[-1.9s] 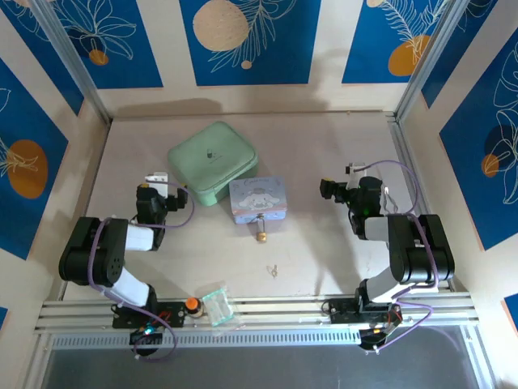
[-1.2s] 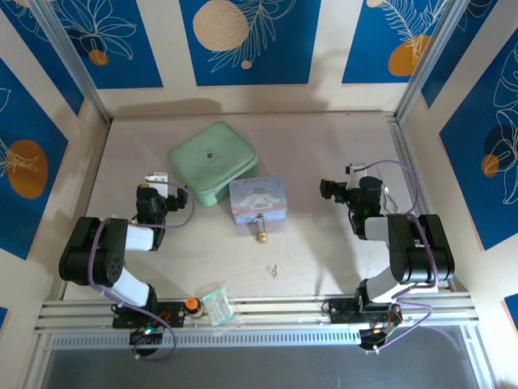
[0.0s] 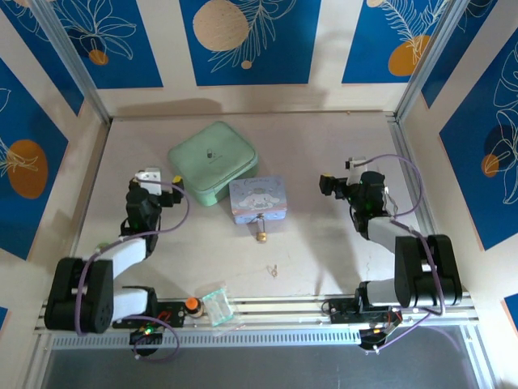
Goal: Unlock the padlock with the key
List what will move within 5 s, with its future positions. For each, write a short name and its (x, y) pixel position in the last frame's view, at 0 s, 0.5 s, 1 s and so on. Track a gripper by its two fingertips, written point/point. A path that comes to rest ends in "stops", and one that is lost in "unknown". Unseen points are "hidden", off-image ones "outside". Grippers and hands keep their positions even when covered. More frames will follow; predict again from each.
small keys on a ring: (274, 271) (274, 271) (274, 271) hidden hidden hidden (274, 254) (274, 245) (270, 241) (267, 237) (266, 211)
robot's left gripper: (145, 178)/(175, 178) (160, 180)/(183, 170) (221, 210)/(245, 209) (235, 230)/(260, 227) (232, 229)/(257, 224) (230, 229)/(255, 224) (240, 230)/(259, 225) (259, 235)/(270, 232) (266, 232)/(270, 231) (267, 229)/(267, 229) (264, 205)/(264, 205)
robot's right gripper: (326, 175)/(352, 173) (319, 174)/(342, 178) (280, 237)/(298, 235) (276, 265)/(290, 263) (273, 271)/(283, 269) (279, 272)/(282, 271) (282, 266)/(282, 266) (276, 245)/(276, 245) (271, 242)/(271, 242) (268, 239)/(273, 239) (277, 201)/(284, 201)

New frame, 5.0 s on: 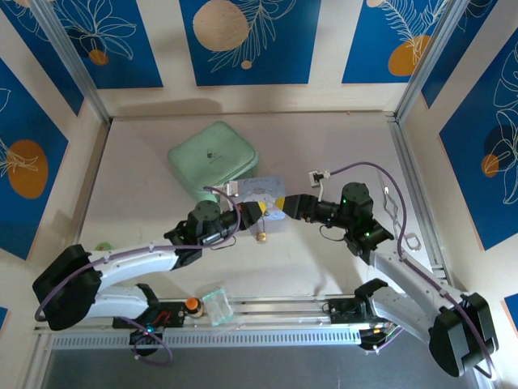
small keys on a ring: (266, 211) (267, 203) (266, 204) (265, 205) (268, 206) (281, 210) (290, 218) (291, 226) (289, 231) (284, 236) (279, 238)
robot's left gripper: (264, 205)/(264, 205) (264, 193)/(264, 193) (266, 194)/(266, 194) (265, 195)/(266, 195) (242, 196)/(259, 194) (244, 217)/(263, 215) (250, 230)/(267, 229) (257, 228)/(266, 228) (265, 226)/(267, 226) (269, 225)/(270, 224) (269, 221)/(270, 220)
robot's right gripper: (277, 201)/(284, 201) (269, 203)/(269, 201) (266, 204)/(266, 203) (266, 205)/(266, 205) (269, 205)/(269, 205) (288, 206)/(288, 206) (293, 222)/(293, 222) (294, 227)/(294, 227) (292, 230)/(292, 230) (286, 238)/(286, 238) (281, 240)/(281, 240)

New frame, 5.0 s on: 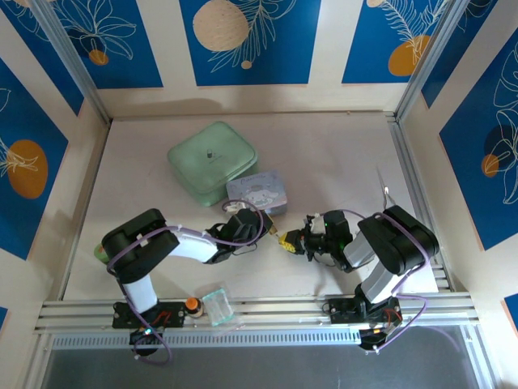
small keys on a ring: (279, 238) (278, 237) (276, 235) (276, 233) (279, 232) (280, 231) (280, 230) (280, 229) (281, 224) stops
brass padlock: (270, 227) (270, 227) (270, 226) (270, 224) (272, 223) (272, 222) (273, 221) (273, 220) (273, 216) stops
robot's left gripper: (269, 221)/(270, 220) (268, 221)/(269, 221) (268, 221)/(269, 220) (269, 220)/(269, 219) (271, 218)/(272, 217) (273, 218)/(274, 217) (273, 217)/(274, 217) (273, 217)/(273, 216) (274, 212)/(275, 211) stops
robot's right gripper: (281, 240)/(281, 240) (279, 238)/(279, 239) (278, 236)/(278, 237) (278, 235)/(278, 236) (281, 233)/(281, 233) (283, 232)/(283, 232) (281, 233)/(281, 233) (279, 231)/(279, 231) (280, 227)/(280, 227) (281, 222)/(281, 222) (278, 222)/(278, 222)

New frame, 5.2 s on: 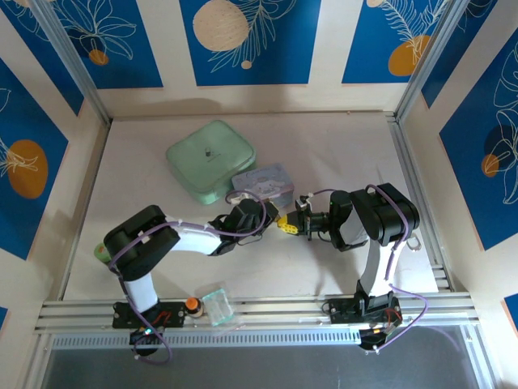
small keys on a ring: (279, 220) (280, 220) (282, 222) (281, 227) (279, 234) (276, 236) stops
brass padlock: (274, 215) (274, 215) (276, 216) (276, 220) (275, 225) (272, 227) stops
lavender cartoon tin box: (263, 189) (263, 189) (265, 190) (267, 192) (269, 196) stops
robot's left gripper: (276, 213)/(277, 211) (277, 212)/(278, 210) (279, 214)/(280, 212) (279, 217)/(280, 216) (276, 222)/(278, 221) (274, 226)/(275, 225) (272, 226)/(274, 225) (271, 227)/(273, 225) (270, 227)/(271, 226) (268, 224)/(270, 223) (271, 222)/(272, 221)
robot's right gripper: (278, 222)/(278, 222) (279, 219)/(279, 224) (281, 221)/(281, 223) (282, 222)/(284, 227) (282, 222)/(292, 227) (279, 228)/(300, 222) (273, 238)/(284, 229) (272, 240)/(279, 233) (272, 240)/(275, 237) (272, 236)/(274, 235) (275, 234)/(279, 232)

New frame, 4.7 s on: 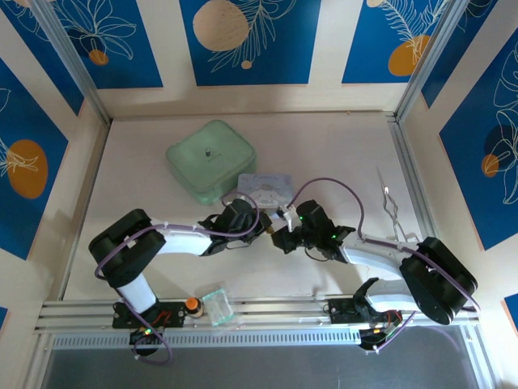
small keys on a ring: (273, 236) (273, 237) (273, 239) (273, 240) (269, 242) (265, 244) hidden hidden hidden hidden hidden
brass padlock: (268, 227) (268, 229) (268, 230) (269, 232) (266, 234) (263, 237) hidden hidden hidden hidden hidden
robot's left gripper: (269, 223)/(271, 222) (272, 222)/(273, 221) (272, 222)/(274, 221) (270, 229)/(271, 227) (270, 230)/(272, 230) (263, 231)/(266, 231) (260, 234)/(265, 233) (251, 234)/(255, 235) (248, 235)/(254, 236) (247, 238)/(251, 239) (245, 239)/(250, 241)
robot's right gripper: (274, 235)/(275, 235) (277, 234)/(282, 232) (279, 231)/(286, 231) (283, 226)/(295, 226) (276, 220)/(290, 219) (287, 198)/(302, 200) (282, 204)/(297, 206) stops

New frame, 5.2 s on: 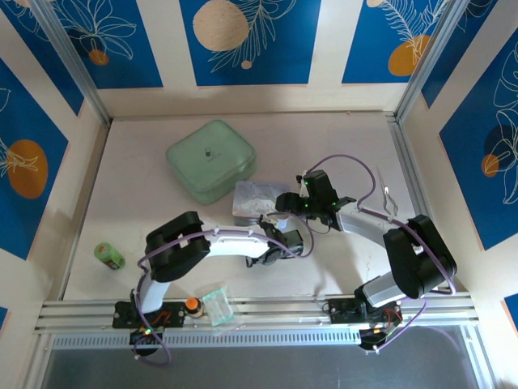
small keys on a ring: hidden hidden hidden (246, 247) hidden hidden hidden hidden (256, 254) (257, 252) (258, 250)
robot's left gripper: (245, 239)/(251, 242) (247, 245)/(250, 247) (251, 237)/(263, 244) (232, 201)/(259, 217) (219, 192)/(244, 210) (208, 201)/(236, 210) (207, 204)/(235, 212) (210, 203)/(237, 213) (216, 194)/(242, 209) (236, 201)/(252, 226) (243, 203)/(252, 222)
robot's right gripper: (280, 204)/(294, 207) (279, 204)/(293, 206) (280, 204)/(294, 206) (282, 195)/(306, 196) (259, 235)/(282, 230) (245, 243)/(263, 238) (251, 243)/(260, 240) (257, 245)/(263, 244) (261, 246)/(264, 245) (264, 243)/(266, 243) (266, 240)/(268, 240)

